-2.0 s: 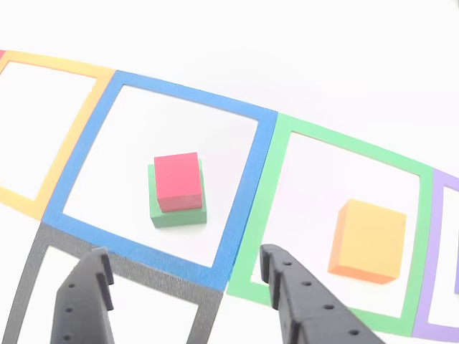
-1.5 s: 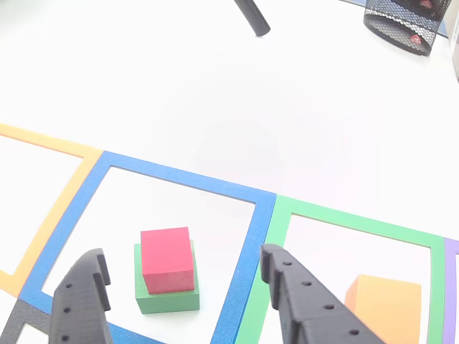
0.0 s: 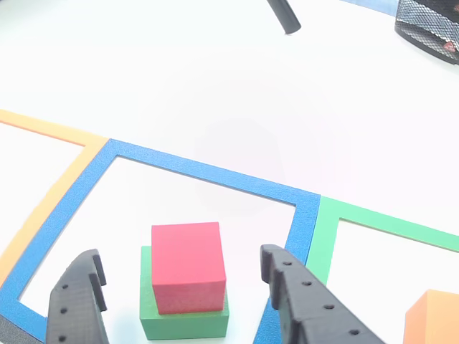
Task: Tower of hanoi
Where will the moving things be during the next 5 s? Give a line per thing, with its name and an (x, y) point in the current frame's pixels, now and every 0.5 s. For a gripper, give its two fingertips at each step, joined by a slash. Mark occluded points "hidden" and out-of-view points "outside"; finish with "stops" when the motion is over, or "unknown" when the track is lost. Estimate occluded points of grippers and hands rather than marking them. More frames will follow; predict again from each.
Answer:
small red cube: (189, 268) (209, 284) (213, 266) (222, 253) (226, 253) stops
green block: (184, 292) (203, 307) (203, 291) (204, 281) (203, 291) (201, 306) (162, 272) (113, 246) (16, 290) hidden hidden
black two-finger gripper: (92, 251)/(268, 246) (94, 250)/(268, 246) (149, 247)/(268, 246) (177, 246)/(270, 246) stops

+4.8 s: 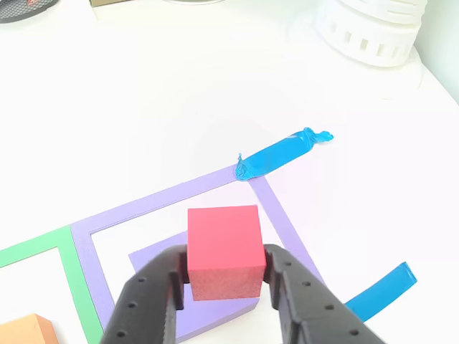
small red cube: (226, 253) (226, 253) (226, 253) (226, 253) (231, 267) (242, 303) (256, 308) (310, 231) (372, 164) (410, 124) hidden
green block: hidden hidden hidden hidden hidden hidden hidden hidden hidden (185, 89) (198, 137)
black two-finger gripper: (181, 246)/(270, 246) (181, 246)/(270, 246) (181, 246)/(270, 246) (181, 246)/(270, 246) (175, 246)/(270, 246) (162, 246)/(269, 246) (181, 247)/(268, 246) (215, 248)/(268, 246) (220, 249)/(268, 246) (191, 248)/(268, 246) (128, 247)/(268, 246)

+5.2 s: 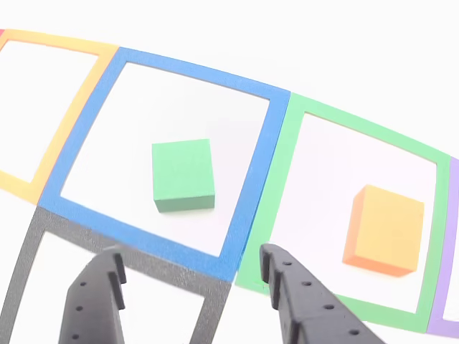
green block: (183, 176) (143, 224) (151, 250) (172, 269) (188, 284) (189, 280) (193, 270) (198, 255) (208, 254) stops
black two-finger gripper: (114, 248)/(268, 246) (95, 250)/(268, 246) (90, 251)/(268, 246) (89, 251)/(268, 246) (87, 252)/(268, 246) (87, 252)/(268, 246) (97, 250)/(268, 246) (128, 247)/(268, 246) (148, 247)/(269, 246) stops

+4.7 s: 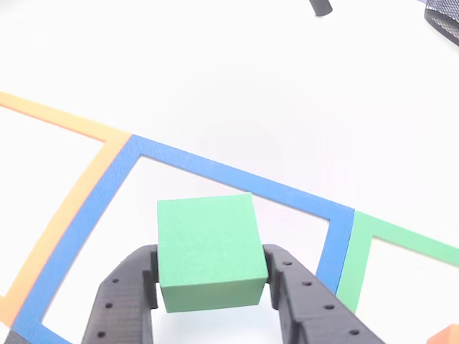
small red cube: hidden (450, 343) (419, 302) (367, 232) (352, 198) (369, 217) (386, 227) (402, 225) (417, 211) (430, 203) (432, 216)

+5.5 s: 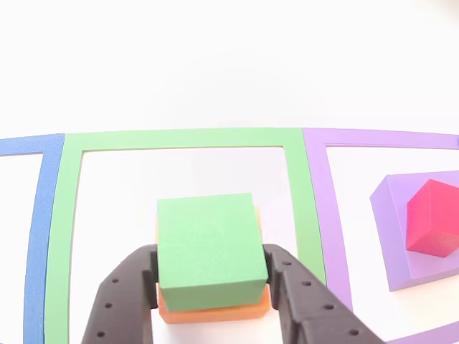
small red cube: (441, 218) (440, 231) (424, 218) (430, 225) (434, 226) (432, 205) (435, 209) (435, 209) (410, 243) (363, 230) (279, 155)
green block: (212, 252) (212, 252) (212, 252) (212, 252) (212, 252) (212, 252) (212, 252) (209, 259) (212, 290) (204, 269) (170, 189)
black two-finger gripper: (151, 247)/(270, 246) (151, 247)/(270, 246) (151, 247)/(270, 246) (151, 247)/(270, 246) (151, 247)/(270, 246) (151, 247)/(270, 246) (151, 247)/(270, 246) (129, 247)/(268, 246) (153, 246)/(268, 246) (186, 247)/(268, 246) (224, 249)/(268, 246)

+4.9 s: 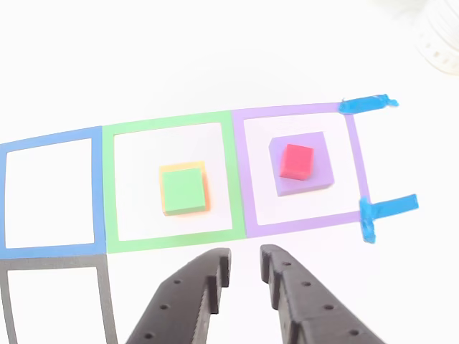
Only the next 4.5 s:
small red cube: (297, 162) (206, 129) (197, 197) (191, 252) (193, 260) (196, 268) (205, 263) (216, 255) (218, 245) (223, 237)
green block: (184, 191) (110, 181) (69, 261) (33, 328) (18, 335) (3, 343) (0, 343) (0, 343) (0, 338) (0, 336)
black two-finger gripper: (224, 249)/(268, 246) (224, 249)/(268, 246) (165, 249)/(268, 246) (118, 248)/(268, 246) (116, 248)/(268, 246) (114, 248)/(268, 246) (123, 247)/(268, 246) (135, 247)/(268, 246) (159, 246)/(268, 246) (176, 246)/(270, 246)

